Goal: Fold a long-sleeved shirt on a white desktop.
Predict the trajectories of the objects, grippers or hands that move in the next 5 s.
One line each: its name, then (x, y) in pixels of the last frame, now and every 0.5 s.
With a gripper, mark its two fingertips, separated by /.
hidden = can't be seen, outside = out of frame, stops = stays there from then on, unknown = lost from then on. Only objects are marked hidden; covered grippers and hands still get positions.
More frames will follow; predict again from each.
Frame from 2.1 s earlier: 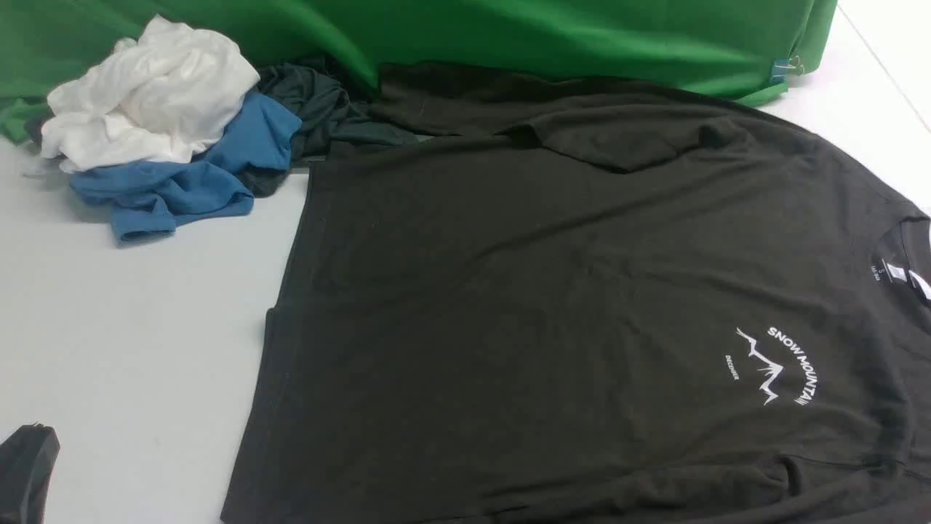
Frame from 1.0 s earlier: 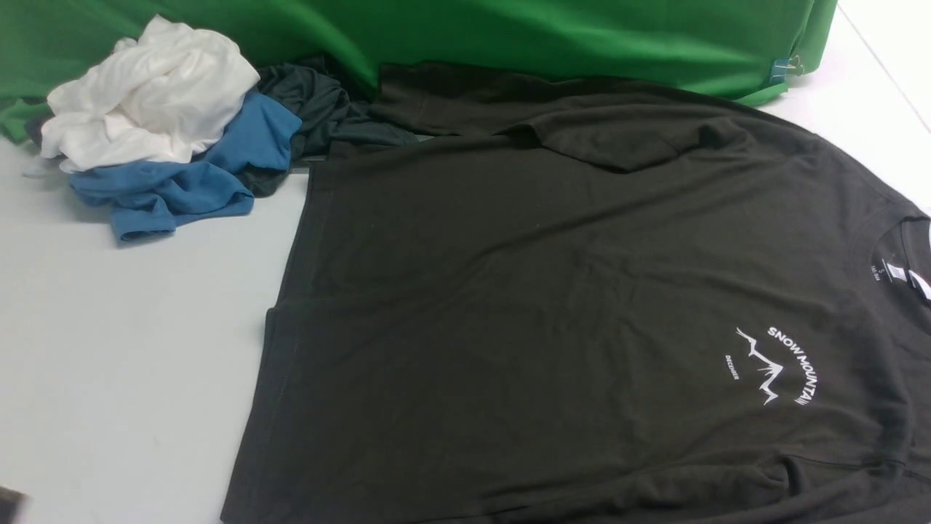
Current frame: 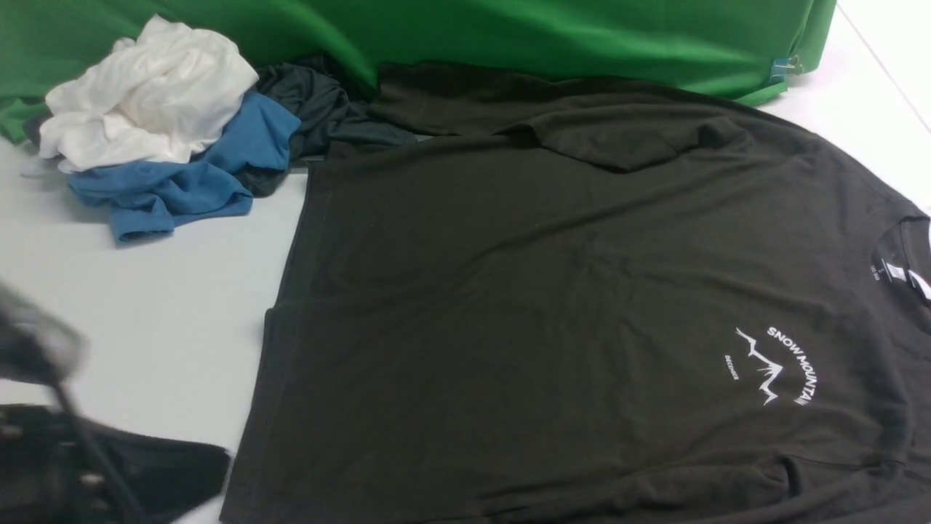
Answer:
robot's left gripper: (215, 471)/(217, 473) outside outside outside outside outside outside outside outside (299, 478)/(300, 485) (300, 477)/(301, 484)
robot's right gripper: outside outside outside outside (806, 355)/(830, 336) (864, 404)/(889, 376) (805, 507)/(819, 468) outside outside outside outside

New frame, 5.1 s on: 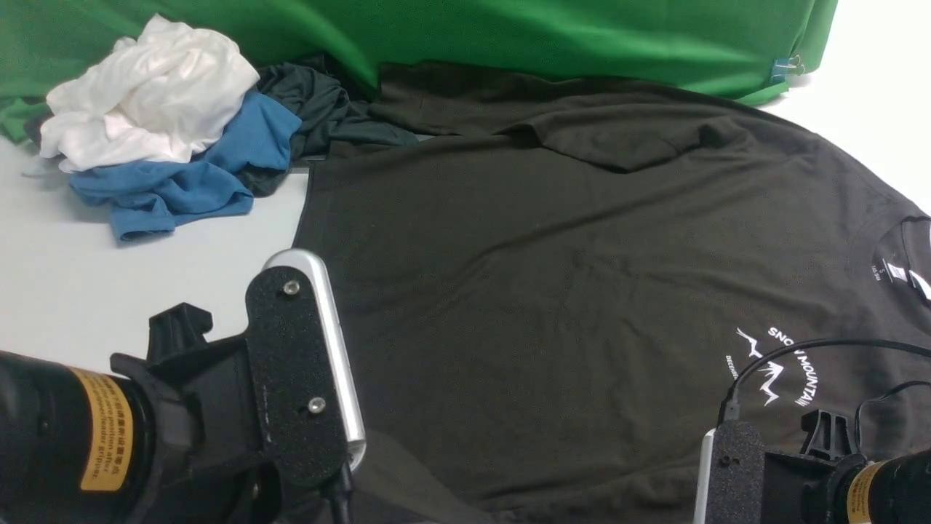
black long-sleeved shirt: (596, 323) (590, 317) (584, 309) (579, 301) (579, 301) (582, 304) (584, 307) (587, 310) (590, 313) (593, 316) (595, 319)
robot's left gripper: (300, 477)/(301, 484) (302, 439)/(304, 445) (323, 333)/(326, 337) (348, 307)/(350, 310) (340, 280)/(343, 283) (356, 217)/(365, 232) (336, 218)/(351, 230) (350, 467)/(352, 468) (351, 451)/(353, 453) (355, 476)/(356, 477) (352, 478)/(353, 480)
robot's right gripper: outside (743, 491)/(744, 486) (745, 394)/(746, 389) (715, 343)/(716, 339) (710, 343)/(714, 337) (709, 320)/(728, 301) (791, 320)/(819, 304) (885, 454)/(926, 459) (879, 432)/outside (879, 465)/outside (929, 413)/outside

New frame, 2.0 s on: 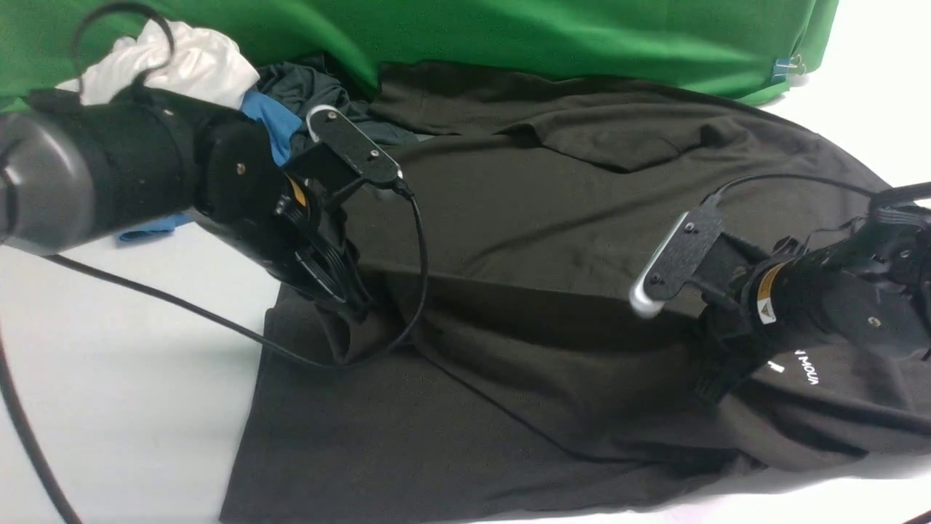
black long-sleeved shirt: (579, 301) (582, 304) (584, 307) (587, 310) (590, 313) (593, 316) (595, 319) (598, 321) (601, 324) (604, 327) (606, 330)
robot's left gripper: (340, 280)/(343, 283) (356, 217)/(365, 232) (336, 218)/(351, 230) (350, 467)/(352, 468) (351, 451)/(353, 453) (355, 476)/(356, 477) (352, 478)/(353, 480) (348, 483)/(349, 485) (346, 491)/(347, 493) (351, 495)/(353, 497) (349, 501)/(350, 503)
robot's right gripper: (710, 343)/(714, 337) (709, 320)/(728, 301) (791, 320)/(819, 304) (885, 454)/(926, 459) (879, 432)/outside (879, 465)/outside (929, 413)/outside (928, 392)/outside outside (921, 431)/outside (910, 439)/outside

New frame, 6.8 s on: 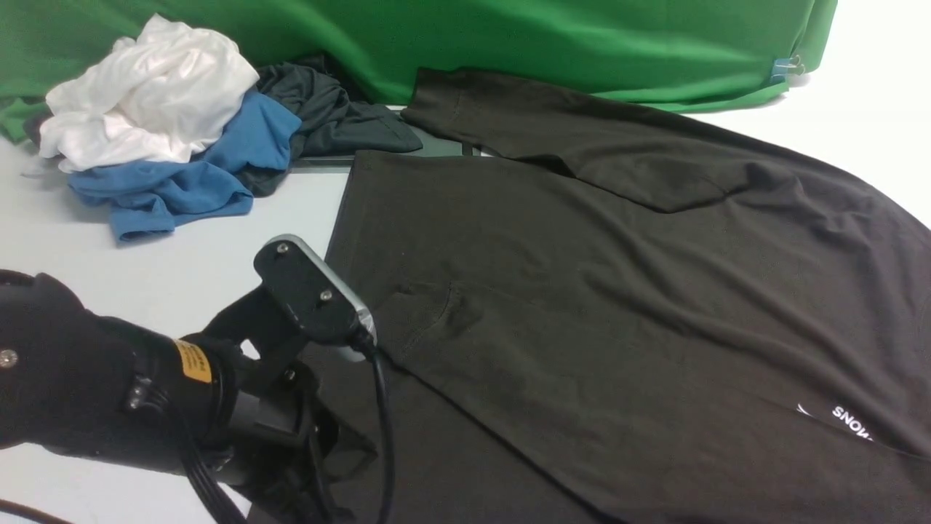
robot's left gripper: (357, 461)/(359, 463) (417, 335)/(419, 336) (329, 498)/(331, 500) outside outside outside (358, 310)/(361, 312) (362, 305)/(364, 306) (362, 305)/(364, 307) (354, 303)/(356, 305) (348, 297)/(350, 299)
robot's right gripper: outside (797, 241)/(813, 242) (740, 151)/(756, 150) (732, 157)/(749, 156) (732, 163)/(751, 161) (720, 157)/(750, 154) (656, 105)/(693, 98) (641, 144)/(677, 138) (636, 147)/(642, 146) (648, 114)/(651, 114) (648, 195)/(652, 195)

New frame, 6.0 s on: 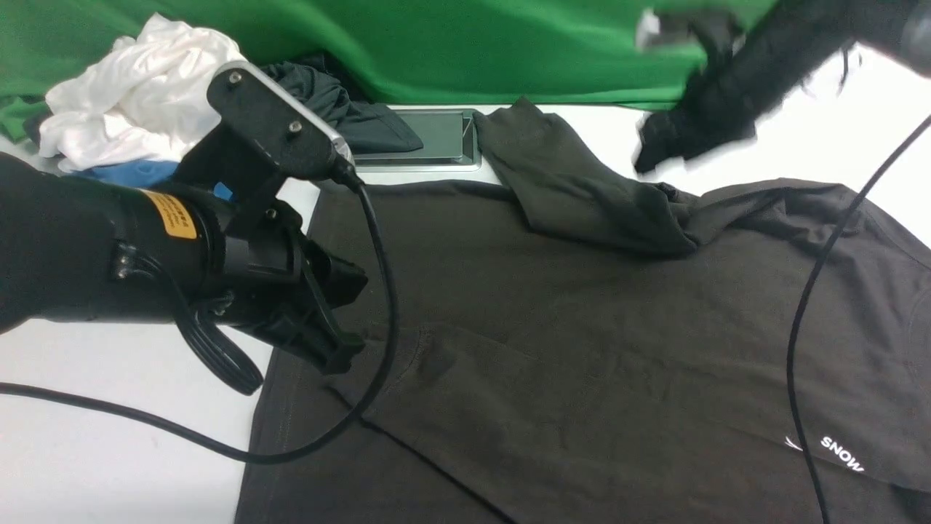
robot's left gripper: (349, 286)/(351, 288) (351, 281)/(353, 283) (350, 285)/(352, 287) (345, 287)/(347, 289) (317, 276)/(319, 278) (307, 278)/(309, 280) (304, 295)/(306, 297) (357, 291)/(360, 292) (382, 256)/(384, 257) (436, 187)/(442, 191) (463, 197)/(504, 217)
robot's right gripper: (643, 178)/(684, 170) (573, 139)/(612, 133) (545, 153)/(569, 149) (551, 117)/(554, 116) (509, 134)/(513, 133) (393, 190)/(412, 184) (528, 215)/(550, 203) (666, 194)/(681, 193) (675, 284)/(679, 283) (712, 311)/(716, 309) (707, 290)/(715, 288)

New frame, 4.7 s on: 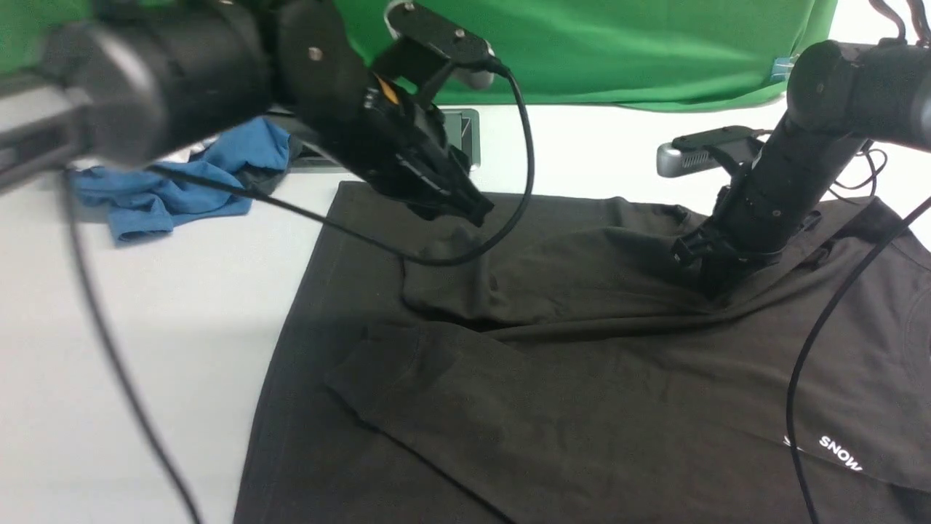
robot's left gripper: (447, 196)/(464, 208) (472, 220)/(513, 240) (478, 256)/(480, 257) (420, 325)/(425, 328) (357, 337)/(401, 361) (480, 292)/(499, 302) (483, 341)/(485, 342) (422, 332)/(423, 333) (350, 271)/(352, 273) (369, 289)/(371, 291) (343, 266)/(345, 267)
robot's right gripper: (710, 296)/(715, 295) (707, 289)/(715, 287) (706, 287)/(715, 284) (703, 280)/(713, 277) (717, 274)/(729, 271) (729, 271)/(742, 269) (716, 271)/(719, 271) (701, 289)/(703, 289) (697, 291)/(700, 291) (697, 286)/(700, 286) (723, 210)/(757, 206)

